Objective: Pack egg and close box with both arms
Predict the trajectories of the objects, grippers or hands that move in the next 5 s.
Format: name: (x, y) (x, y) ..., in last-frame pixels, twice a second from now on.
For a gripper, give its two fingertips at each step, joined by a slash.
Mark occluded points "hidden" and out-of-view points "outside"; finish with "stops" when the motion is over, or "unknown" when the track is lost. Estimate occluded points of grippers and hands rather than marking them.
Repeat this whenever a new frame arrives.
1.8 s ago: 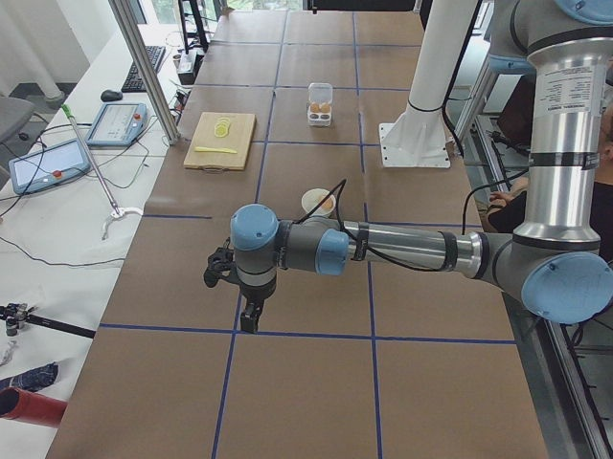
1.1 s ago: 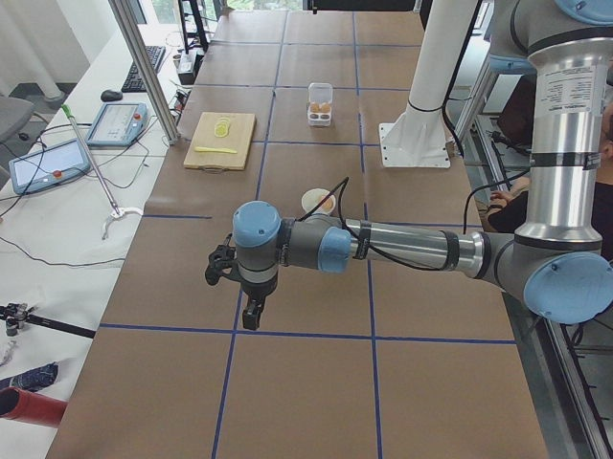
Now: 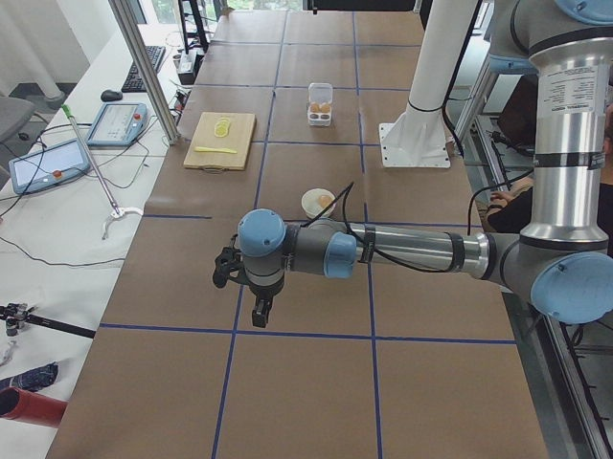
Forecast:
robot's left gripper: (264, 320)/(274, 287) (265, 316)/(274, 283) (265, 288)/(278, 258) (281, 244)/(296, 220) (307, 210)/(324, 191) (322, 199)/(338, 184) (315, 203)/(331, 191) (313, 204)/(328, 194) stops

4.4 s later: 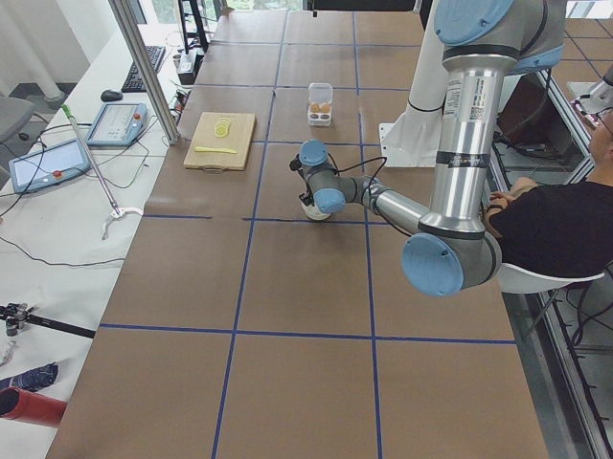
robot's left gripper: (314, 204)/(327, 195) (314, 205)/(327, 195) (315, 206)/(328, 196) (316, 206)/(329, 196) (318, 207)/(330, 198) (320, 209)/(330, 200) (318, 199)/(328, 192) (307, 169)/(315, 160) (314, 141)/(317, 131) (324, 121)/(324, 112) (322, 115)/(321, 106)

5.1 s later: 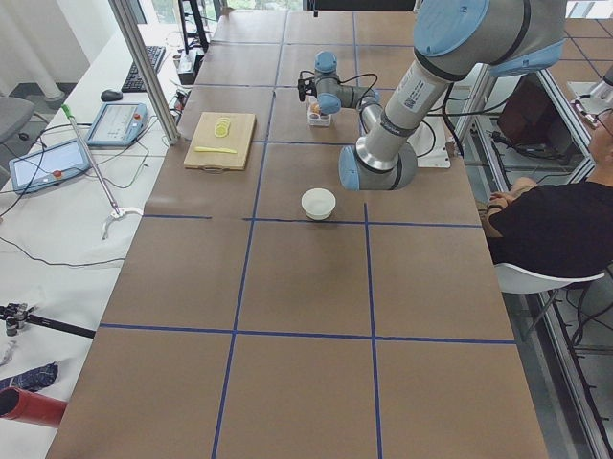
robot's left gripper: (322, 115)/(322, 106) (323, 115)/(322, 105) (320, 117)/(319, 99) (304, 130)/(307, 111) (277, 152)/(286, 134) (257, 192)/(271, 175) (248, 228)/(267, 212) (243, 274)/(268, 255) (255, 291)/(278, 269) (273, 321)/(291, 293) (280, 328)/(292, 297)
robot's right gripper: (316, 18)/(314, 12) (316, 18)/(314, 12) (316, 19)/(313, 13) (316, 35)/(314, 30) (316, 79)/(316, 74) (317, 101)/(318, 96) (313, 82)/(315, 79) (301, 50)/(305, 46) (301, 23)/(301, 17) (313, 14)/(310, 7) (317, 12)/(314, 5)

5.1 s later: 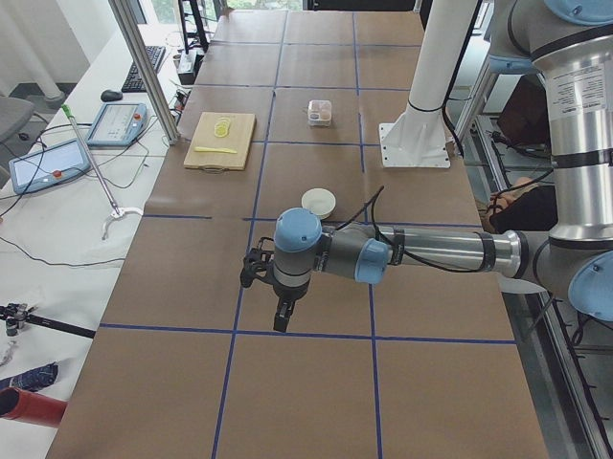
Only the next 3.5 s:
robot's left gripper: (282, 328)/(292, 296) (283, 321)/(292, 288) (280, 317)/(290, 285) (287, 328)/(296, 295) (274, 327)/(284, 294) (285, 326)/(291, 292) (275, 317)/(283, 284) (272, 311)/(281, 279)

